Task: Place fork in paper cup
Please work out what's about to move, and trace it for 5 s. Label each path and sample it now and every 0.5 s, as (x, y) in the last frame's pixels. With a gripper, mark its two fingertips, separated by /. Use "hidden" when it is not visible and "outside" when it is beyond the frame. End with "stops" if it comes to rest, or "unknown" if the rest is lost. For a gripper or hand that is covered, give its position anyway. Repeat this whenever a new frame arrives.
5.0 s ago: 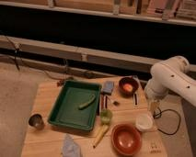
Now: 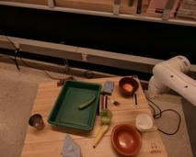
robot's right gripper: (152, 97)/(152, 95) (152, 96)/(152, 94) (153, 95)/(152, 93) (153, 95)/(152, 93) (153, 95)/(151, 92) (145, 94)/(141, 79) (130, 89)/(127, 70) (121, 93)/(119, 73) (119, 97)/(119, 75) (122, 97)/(124, 78) (119, 96)/(119, 76)

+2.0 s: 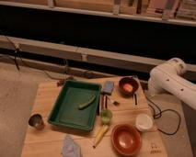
robot's right gripper: (153, 95)/(151, 92) (145, 94)/(141, 79) (130, 89)/(127, 70) (121, 93)/(119, 73) (119, 97)/(119, 75) (122, 97)/(124, 78) (119, 96)/(119, 76) (115, 98)/(114, 77) (114, 98)/(114, 79) (114, 99)/(115, 82) (112, 104)/(112, 87)

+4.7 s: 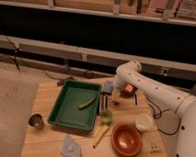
robot's right gripper: (113, 101)/(114, 84) (111, 106)/(111, 89) (112, 109)/(114, 93) (114, 110)/(118, 94) (113, 112)/(116, 93) (114, 112)/(117, 93) (115, 110)/(117, 95) (115, 106)/(116, 98) (115, 102)/(116, 101) (116, 102)/(116, 101) (118, 99)/(118, 98)

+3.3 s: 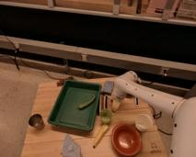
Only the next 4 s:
robot's right gripper: (114, 108)/(117, 96) (115, 103)/(116, 100) (116, 102)/(116, 101) (117, 101)/(117, 100) (120, 96)/(120, 95) (123, 89)/(123, 88) (125, 84)/(125, 83) (125, 82)/(125, 81) (127, 83)/(128, 82)

